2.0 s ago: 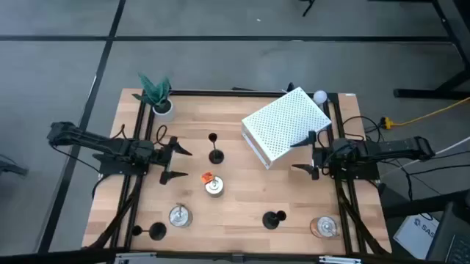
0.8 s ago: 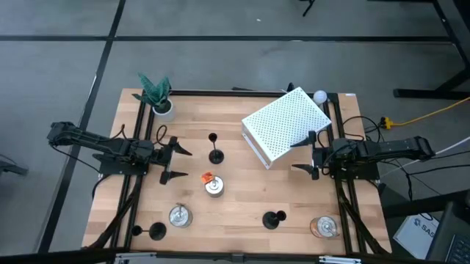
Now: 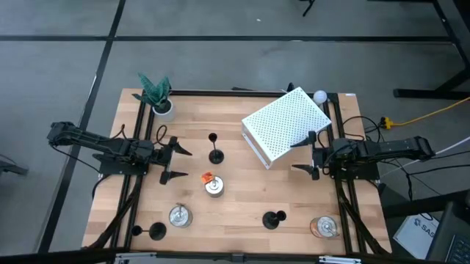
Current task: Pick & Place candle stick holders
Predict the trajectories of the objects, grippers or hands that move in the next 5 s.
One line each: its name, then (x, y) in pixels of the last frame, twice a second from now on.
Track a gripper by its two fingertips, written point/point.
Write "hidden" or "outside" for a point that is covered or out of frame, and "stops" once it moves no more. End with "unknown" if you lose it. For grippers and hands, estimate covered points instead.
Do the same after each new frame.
robot's right gripper: (292, 165)/(290, 147) (292, 165)/(290, 147) (307, 183)/(296, 164) (304, 185)/(293, 166) (303, 191)/(291, 174) (299, 196)/(287, 179) (296, 199)/(285, 182) (293, 200)/(282, 183) (290, 205)/(279, 189) (285, 222)/(271, 205) (280, 230)/(266, 214)

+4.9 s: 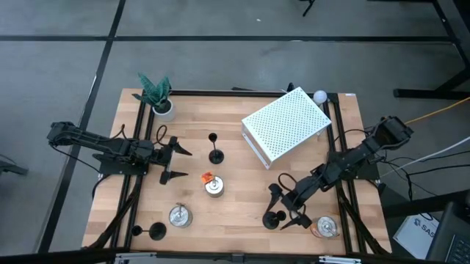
black candlestick holder: (274, 219) (274, 219) (273, 219) (270, 215) (265, 209) (258, 200) (253, 189) (249, 174) (247, 157) (249, 134) (269, 115)
robot's right gripper: (280, 230)/(266, 213) (273, 222)/(263, 207) (271, 220)/(266, 212) (268, 217)/(268, 216) (261, 210)/(261, 209) (257, 200)/(256, 200) (255, 188)/(254, 187) (252, 174)/(252, 173) (247, 157)/(247, 156) (239, 134)/(239, 133) (267, 114)/(267, 114)

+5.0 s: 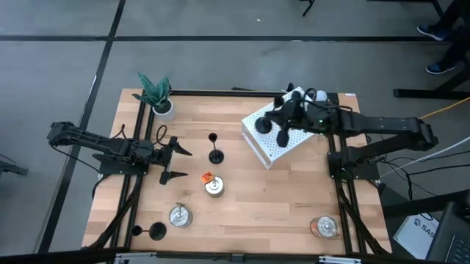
black candlestick holder: (269, 115) (290, 99) (299, 90) (301, 84) stops
robot's right gripper: (267, 114)/(267, 114) (290, 97)/(291, 96) (303, 83)/(303, 83) (300, 79)/(301, 79) (300, 78)/(301, 78) (300, 77)/(303, 76) (301, 77)/(303, 77) (300, 78)/(302, 77) stops

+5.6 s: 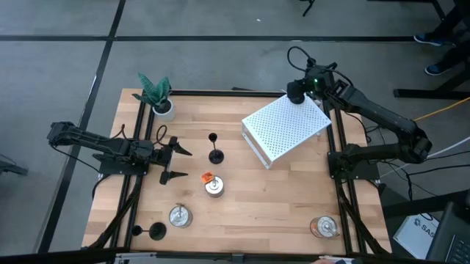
robot's right gripper: (295, 81)/(302, 79) (299, 84)/(307, 82) (299, 101)/(306, 99) (288, 122)/(293, 117) (279, 134)/(281, 127) (279, 135)/(281, 127) (279, 134)/(282, 126) (267, 140)/(269, 132) (252, 164)/(251, 154) (242, 173)/(241, 163) (242, 172)/(242, 162)

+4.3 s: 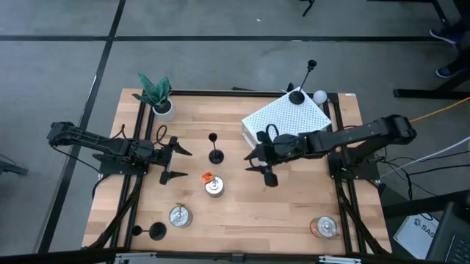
black candlestick holder: (215, 150) (215, 150) (215, 150) (215, 150) (215, 150) (215, 150) (215, 149) (214, 147) (215, 145) (223, 139) (237, 131)
robot's right gripper: (245, 171)/(244, 161) (241, 173)/(241, 163) (238, 170)/(238, 160) (223, 153)/(225, 144) (214, 149)/(216, 140) (212, 147)/(213, 141) (213, 145)/(213, 144) (212, 144)/(212, 143) (213, 148)/(213, 147) (224, 132)/(224, 132) (238, 129)/(239, 129)

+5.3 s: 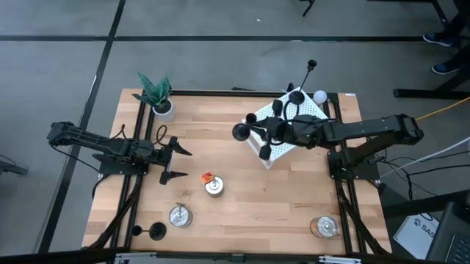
black candlestick holder: (245, 128) (256, 116) (267, 105) (273, 101) (278, 98) (279, 96) stops
robot's right gripper: (246, 123)/(246, 123) (258, 115)/(258, 114) (268, 100)/(269, 100) (277, 94)/(277, 93) (281, 91)/(281, 91) (279, 91)/(280, 90) (278, 92)/(280, 90) (280, 95)/(286, 90) (278, 99)/(286, 91) (276, 102)/(284, 95) (279, 113)/(286, 105)

